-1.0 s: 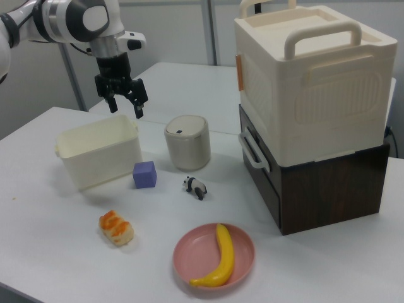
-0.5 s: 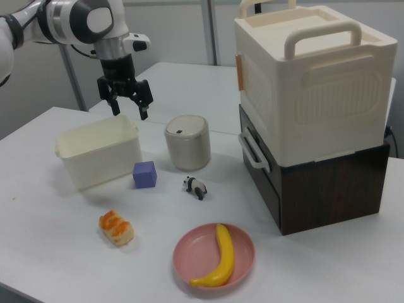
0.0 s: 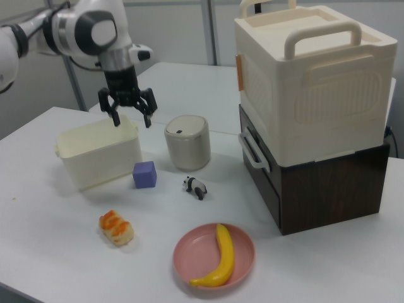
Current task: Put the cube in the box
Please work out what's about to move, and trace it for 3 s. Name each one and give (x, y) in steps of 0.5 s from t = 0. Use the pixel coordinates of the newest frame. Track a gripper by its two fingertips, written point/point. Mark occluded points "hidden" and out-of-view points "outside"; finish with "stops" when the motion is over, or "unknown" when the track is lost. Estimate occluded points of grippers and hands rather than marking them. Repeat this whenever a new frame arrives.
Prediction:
purple cube: (145, 175) (145, 175) (143, 171) (134, 154) (126, 136) (121, 134) (118, 141)
gripper: (149, 127)/(120, 126) (158, 149)/(129, 153) (153, 165)/(125, 171) (151, 171)/(135, 175) (146, 138)/(128, 140) (107, 126)/(90, 127) (108, 131)/(81, 131)

